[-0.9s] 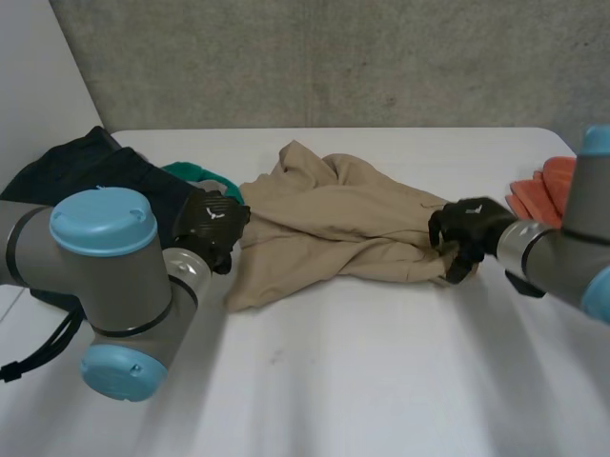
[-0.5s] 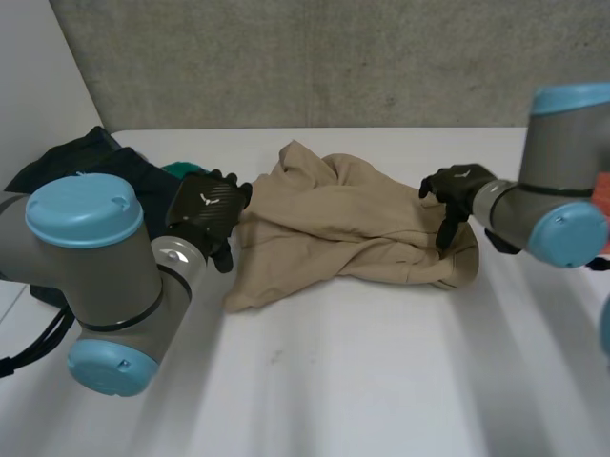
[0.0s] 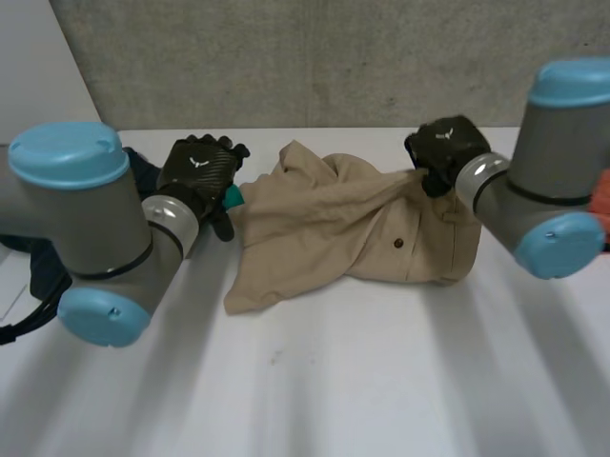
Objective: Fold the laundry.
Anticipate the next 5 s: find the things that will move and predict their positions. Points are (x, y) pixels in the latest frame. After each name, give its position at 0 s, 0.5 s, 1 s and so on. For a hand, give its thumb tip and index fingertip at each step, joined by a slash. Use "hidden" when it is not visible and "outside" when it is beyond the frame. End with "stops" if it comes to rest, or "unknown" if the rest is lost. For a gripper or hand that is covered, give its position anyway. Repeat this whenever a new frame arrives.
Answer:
tan shorts: (340, 227) (339, 232) (315, 296) (314, 70) (320, 154) (322, 227) (322, 227) (322, 227) (322, 225) (320, 231) (307, 285)
left gloved robot hand: (227, 237)/(245, 152) (236, 224)/(244, 181) (213, 276)/(232, 248) outside (206, 288)/(225, 228) (206, 292)/(227, 234) (207, 300)/(230, 242) (213, 294)/(239, 240) (222, 300)/(247, 258) (208, 301)/(234, 263) (190, 436)/(251, 380)
right gloved robot hand: (430, 192)/(417, 170) (452, 210)/(439, 188) (463, 305)/(433, 274) outside (436, 292)/(414, 252) (439, 299)/(415, 259) (444, 311)/(417, 271) (444, 305)/(418, 267) (442, 290)/(422, 267) (457, 310)/(433, 289) (501, 399)/(456, 369)

